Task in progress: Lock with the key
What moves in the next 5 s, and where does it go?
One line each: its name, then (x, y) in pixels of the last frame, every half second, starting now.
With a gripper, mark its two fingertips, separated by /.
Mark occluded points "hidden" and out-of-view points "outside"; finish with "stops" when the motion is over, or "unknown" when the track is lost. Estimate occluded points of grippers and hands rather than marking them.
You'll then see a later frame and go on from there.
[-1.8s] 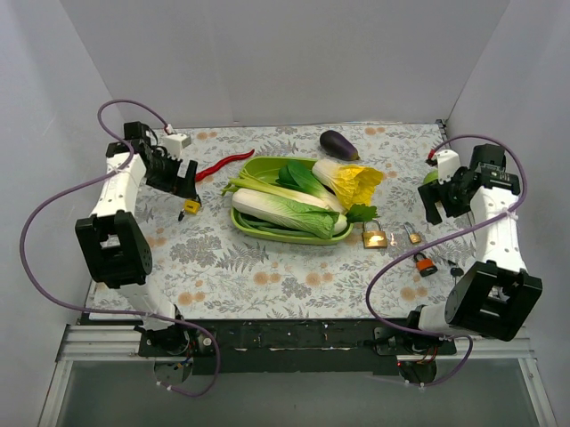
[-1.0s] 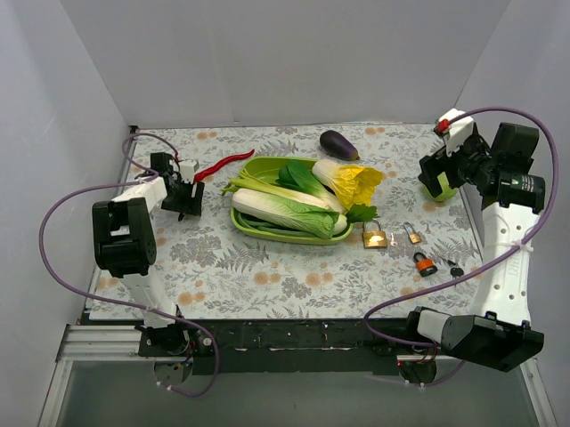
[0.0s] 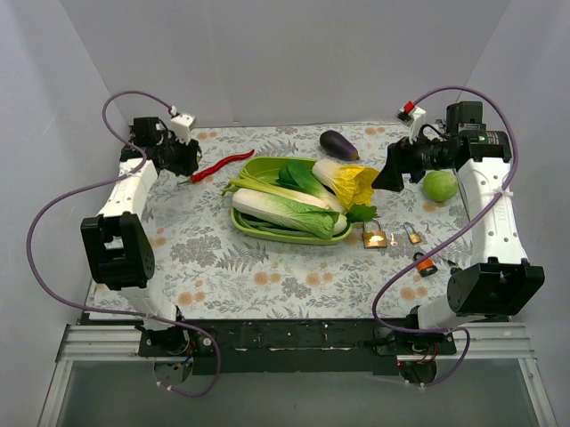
yellow padlock: hidden hidden hidden hidden hidden hidden (314, 229) (309, 241) (309, 239) (307, 230) (305, 218)
robot's left gripper: (187, 162)/(199, 167) (291, 188)/(293, 206) (307, 200)/(306, 218) (310, 196)/(310, 214) (305, 187)/(307, 220) (270, 194)/(282, 228) (290, 236)/(291, 255) (295, 245)/(294, 255) (296, 255)/(296, 256) (293, 239)/(294, 241) (291, 227)/(291, 229)
robot's right gripper: (372, 184)/(387, 172) (357, 179)/(366, 169) (324, 204)/(331, 193) (306, 210)/(311, 203) (306, 208)/(308, 205) (318, 208)/(320, 200) (317, 241)/(315, 228) (312, 248)/(309, 235) (312, 248)/(309, 235) (312, 254)/(310, 219) (316, 244)/(320, 214)

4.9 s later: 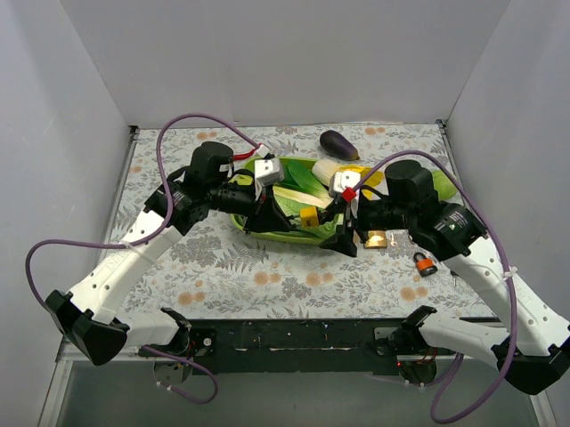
yellow padlock: (305, 217) (305, 221) (305, 224) (306, 228) (309, 235) (308, 238) (308, 235) (306, 236) stops
small silver keys on ring: (324, 216) hidden hidden hidden hidden hidden hidden (324, 239) stops
robot's left gripper: (291, 226)/(292, 228) (290, 228)/(290, 230) (291, 231)/(291, 233) (297, 235)/(297, 237) (304, 241)/(304, 243) (303, 245)/(304, 246) (299, 239)/(300, 241) (297, 238)/(297, 240) (295, 247)/(295, 249) stops
robot's right gripper: (318, 244)/(322, 213) (312, 243)/(313, 217) (309, 234)/(309, 224) (309, 239)/(309, 228) (310, 245)/(311, 236) (310, 249)/(311, 240) (311, 243)/(311, 233) (317, 249)/(316, 224) (321, 245)/(321, 232) (321, 244)/(320, 235) (322, 240)/(322, 240)

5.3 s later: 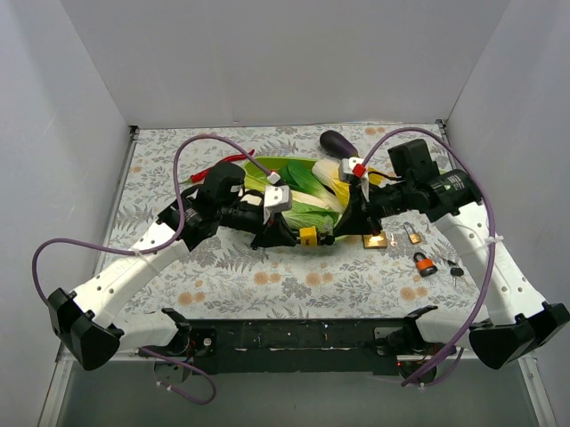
small silver keys on ring: (327, 238) (319, 249) (322, 249) (324, 247) (323, 248) (360, 253) (397, 263) (400, 269) stops
robot's left gripper: (296, 241)/(296, 243) (287, 252)/(287, 254) (292, 250)/(292, 253) (296, 249)/(296, 251) (296, 248)/(296, 251) (291, 248)/(292, 251) (293, 243)/(293, 245) (292, 242)/(293, 245) (292, 243)/(292, 245) stops
robot's right gripper: (334, 231)/(334, 231) (355, 227)/(355, 226) (331, 246)/(330, 229) (321, 250)/(321, 239) (323, 246)/(323, 246) (354, 239)/(354, 239) (393, 260)/(393, 260) (401, 266)/(401, 266) (402, 267)/(402, 267) (400, 268)/(402, 267) (399, 261)/(410, 252)

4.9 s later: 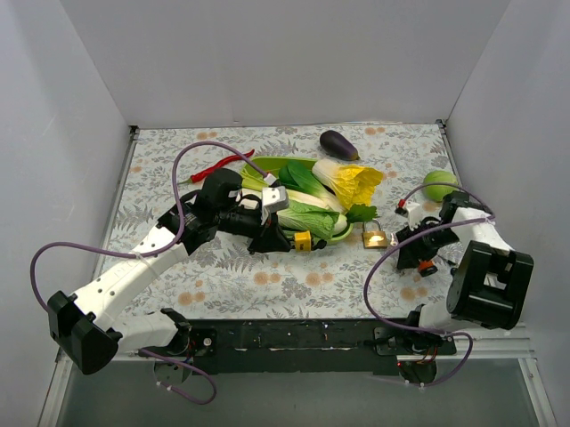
yellow padlock: (301, 241) (307, 251) (308, 263) (307, 265) (308, 268) (308, 271) stops
robot's left gripper: (291, 246)/(291, 248) (298, 254)/(298, 255) (298, 265)/(297, 266) (298, 267)/(297, 269) (299, 270)/(297, 271) (300, 273)/(299, 275) stops
robot's right gripper: (397, 266)/(408, 258) (388, 227)/(397, 204) (344, 265)/(336, 230) (327, 281)/(314, 249) (327, 281)/(314, 251) (327, 276)/(316, 252) (326, 281)/(314, 254) (327, 282)/(315, 256) (330, 280)/(318, 254) (325, 277)/(315, 254) (323, 276)/(318, 263)

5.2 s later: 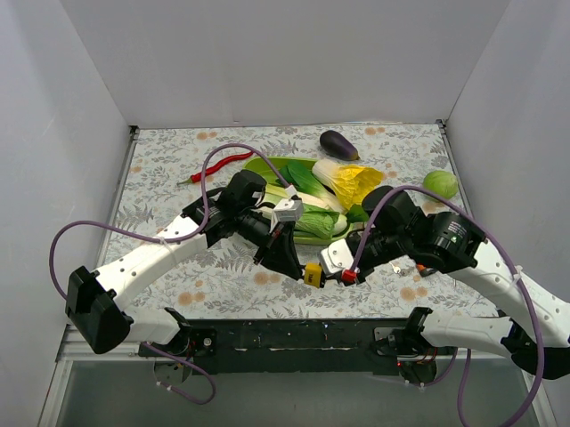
yellow padlock: (312, 275) (310, 269) (311, 255) hidden hidden hidden hidden hidden (386, 273) (379, 270) (380, 270)
robot's left gripper: (302, 276)/(301, 277) (300, 273)/(299, 274) (306, 261)/(307, 262) (311, 256)/(312, 256) (314, 253)/(315, 253) (307, 245)/(316, 246) (293, 224)/(303, 225) (288, 219)/(300, 219) (282, 213)/(293, 212) (280, 215)/(292, 213) (280, 219)/(292, 215)
robot's right gripper: (324, 277)/(319, 265) (328, 277)/(321, 247) (321, 266)/(318, 236) (322, 266)/(320, 237) (320, 258)/(319, 236) (329, 258)/(331, 240) (370, 241)/(383, 229) (379, 247)/(395, 244) (376, 272)/(392, 272) (371, 270)/(387, 271) (372, 270)/(387, 271)

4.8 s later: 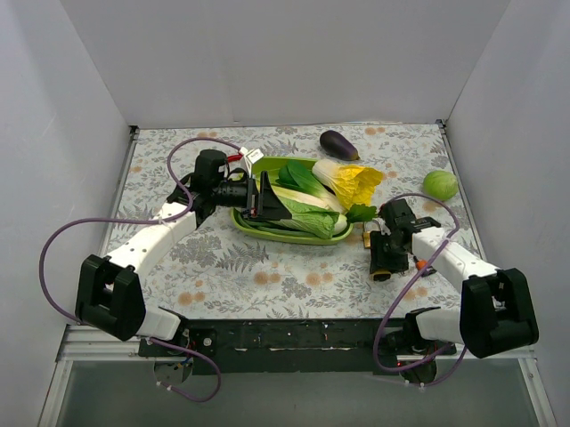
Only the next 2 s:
robot's left gripper: (280, 218)/(292, 215) (281, 218)/(292, 215) (280, 220)/(292, 216) (271, 203)/(283, 201) (224, 159)/(248, 159)
robot's right gripper: (373, 271)/(388, 272) (371, 270)/(386, 271) (366, 270)/(387, 271) (367, 245)/(393, 245) (365, 185)/(392, 170)

